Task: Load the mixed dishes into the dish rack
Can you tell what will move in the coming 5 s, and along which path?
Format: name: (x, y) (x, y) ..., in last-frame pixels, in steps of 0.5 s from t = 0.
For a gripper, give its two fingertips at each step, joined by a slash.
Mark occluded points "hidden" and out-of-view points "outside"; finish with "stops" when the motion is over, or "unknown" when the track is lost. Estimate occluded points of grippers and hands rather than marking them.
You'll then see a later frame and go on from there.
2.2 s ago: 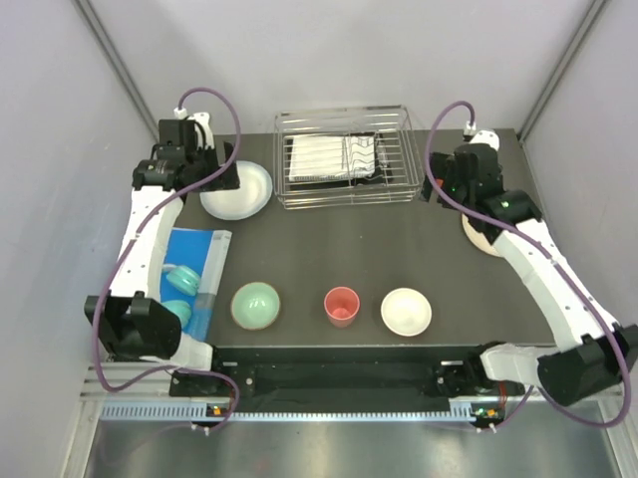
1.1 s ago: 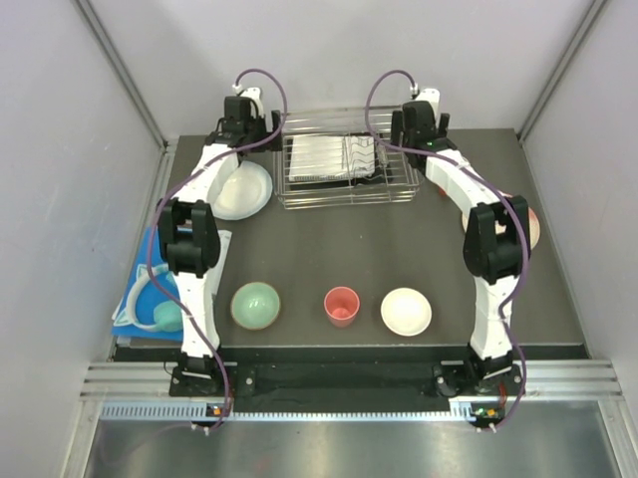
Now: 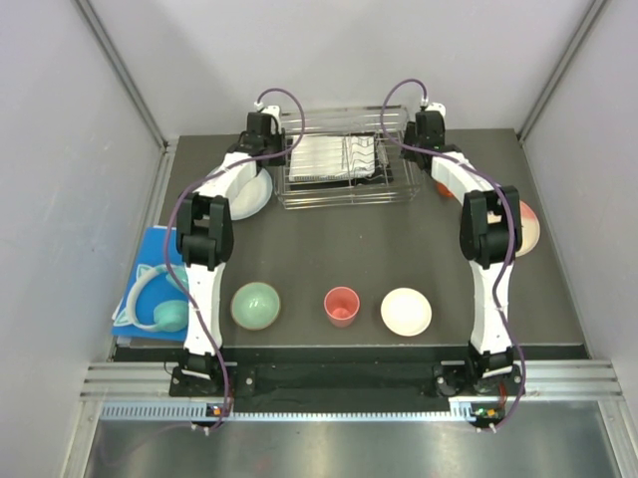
wire dish rack: (346, 159) (345, 161) (344, 164) (343, 170) (345, 201) (345, 216) (344, 219) (356, 223) stops
robot's left gripper: (278, 159)/(286, 159) (276, 156)/(276, 156) (283, 161)/(283, 161) (274, 167)/(274, 167) (274, 198)/(274, 198) (273, 214)/(273, 214) (271, 216)/(273, 216) (276, 226)/(300, 232) (268, 192)/(300, 202) (221, 216)/(257, 232) (222, 261)/(251, 285)
robot's right gripper: (403, 152)/(413, 154) (404, 154)/(404, 154) (412, 166)/(412, 166) (413, 170)/(413, 170) (418, 201)/(418, 201) (419, 215)/(419, 215) (416, 214)/(416, 214) (405, 222)/(427, 221) (396, 212)/(428, 212) (402, 206)/(438, 205) (390, 248)/(423, 244)

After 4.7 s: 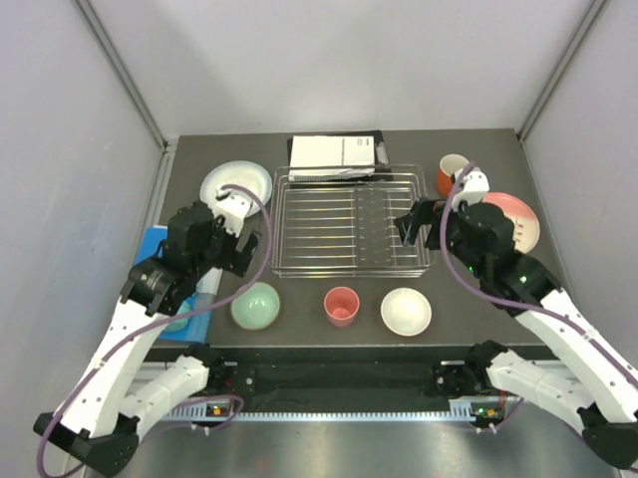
green bowl: (255, 306) (255, 306) (255, 306) (257, 303) (265, 287) (281, 254) (291, 239) (298, 234) (301, 239) (310, 244) hidden
robot's left gripper: (214, 231)/(250, 251) (224, 272)/(250, 298) (225, 278)/(248, 304) (242, 291)/(246, 296) (234, 289)/(235, 289) (257, 224)/(258, 225) (283, 218)/(284, 219) (287, 220)/(288, 221) (287, 218)/(288, 219) (292, 209)/(314, 224) (224, 166)/(256, 176)
robot's right gripper: (397, 219)/(432, 216) (387, 255)/(420, 250) (389, 257)/(423, 252) (393, 257)/(428, 254) (392, 257)/(427, 253) (351, 251)/(380, 241) (308, 247)/(333, 236) (309, 241)/(321, 237) (319, 231)/(322, 230) (326, 238)/(328, 237) (364, 206)/(365, 206)

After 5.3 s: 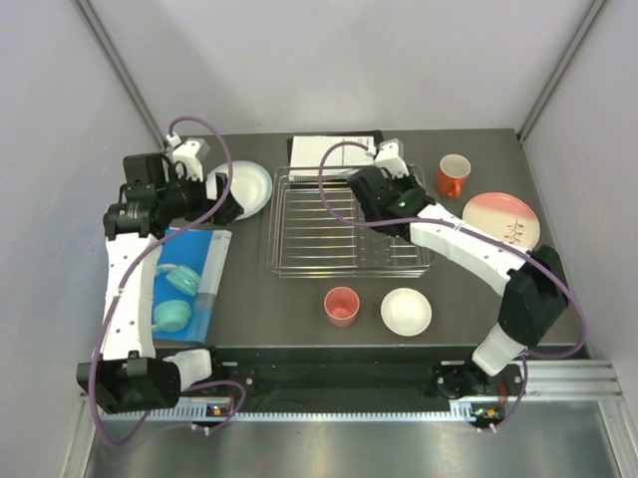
orange bowl with white inside: (406, 312) (406, 312) (406, 312) (406, 312) (406, 312) (406, 312) (406, 312) (405, 312) (414, 275) hidden (415, 236)
robot's right gripper: (421, 190)/(422, 190) (420, 182)/(420, 182) (420, 181)/(420, 181) (401, 195)/(417, 187) (410, 200)/(445, 199) (423, 295)/(452, 302) (415, 314)/(440, 321) (421, 318)/(422, 318) (434, 291)/(434, 291) (454, 218)/(454, 218) (445, 221)/(445, 221)

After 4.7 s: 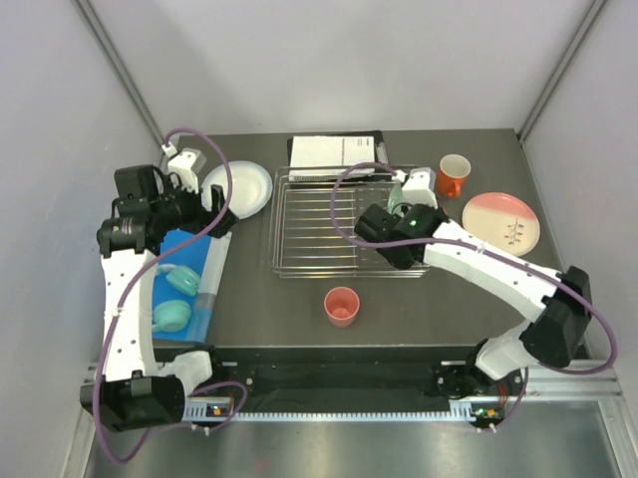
white plate: (236, 190) (236, 190) (236, 190) (236, 190) (236, 190) (236, 190) (236, 190) (236, 190) (236, 190) (234, 192) (213, 201)
robot's left gripper: (207, 211)/(237, 219) (207, 211)/(237, 219) (207, 212)/(238, 220) (207, 213)/(237, 220) (209, 215)/(239, 221) (203, 210)/(233, 212) (187, 208)/(213, 200) (197, 215)/(218, 204) (202, 200)/(216, 189) (212, 196)/(212, 195) (187, 219)/(187, 218)
robot's right gripper: (450, 219)/(450, 219) (436, 231)/(436, 231) (429, 239)/(431, 239) (411, 246)/(439, 240) (456, 213)/(492, 225) (452, 215)/(480, 229) (426, 191)/(455, 202) (393, 179)/(420, 185) (383, 185)/(408, 190) (381, 188)/(406, 192) (373, 192)/(395, 195)

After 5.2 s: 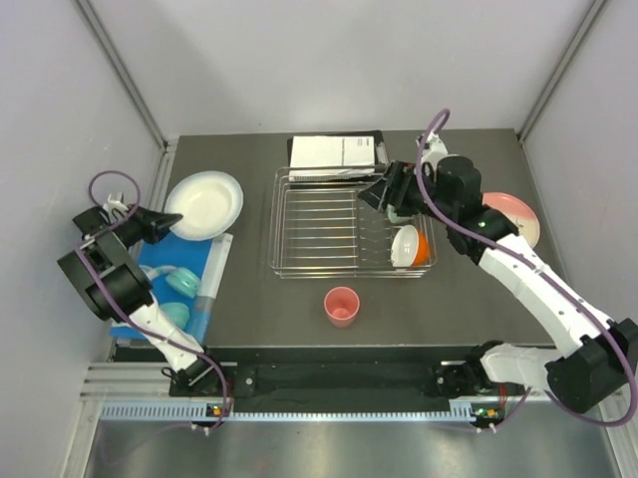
white plate: (203, 205) (232, 198) (268, 200) (277, 201) (284, 198) (292, 197) (327, 178) (369, 163) (382, 167) (382, 163) (384, 156)
robot's left gripper: (181, 216)/(181, 215) (210, 204)/(210, 203) (241, 203)/(242, 202) (253, 204)/(253, 203) (256, 201)/(256, 200) (260, 218)/(267, 211) (229, 198)/(237, 188) (239, 207)/(248, 197) (249, 216)/(266, 208) (251, 220)/(269, 213) (252, 221)/(269, 214)
robot's right gripper: (359, 195)/(379, 196) (303, 222)/(322, 222) (288, 217)/(304, 217) (288, 222)/(300, 223) (303, 219)/(303, 219) (316, 214)/(317, 214) (354, 172)/(355, 172) (398, 164)/(398, 163) (387, 165)/(388, 164) (390, 160)/(390, 159) (389, 154)/(389, 153)

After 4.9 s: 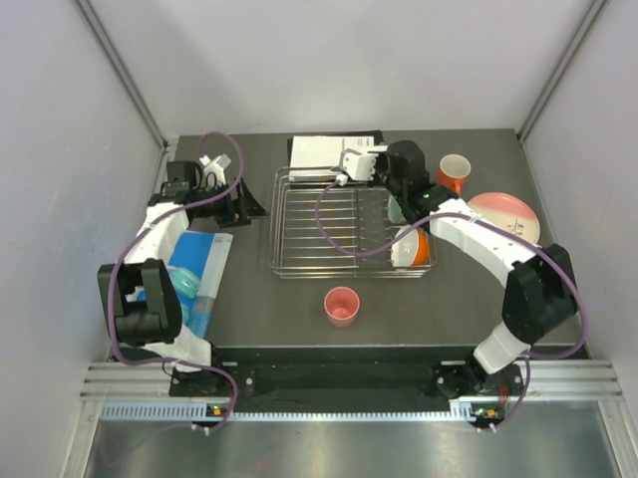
white plate: (384, 155) (384, 157) (385, 163) (386, 170) (386, 167) (383, 171) stops
robot's left gripper: (252, 221)/(269, 214) (251, 221)/(268, 214) (250, 221)/(267, 214) (251, 221)/(267, 214) (251, 221)/(267, 214) (251, 222)/(267, 215) (251, 222)/(267, 215) (251, 222)/(267, 215) (248, 219)/(265, 213) (243, 213)/(261, 209) (240, 212)/(259, 209)
robot's right gripper: (391, 152)/(391, 151) (393, 154)/(393, 153) (396, 159)/(396, 158) (403, 169)/(403, 168) (397, 162)/(397, 161) (397, 164)/(398, 163) (398, 174)/(404, 164) (377, 175)/(388, 153) (442, 150)/(484, 140) (508, 227)/(525, 258) (509, 252)/(520, 284)

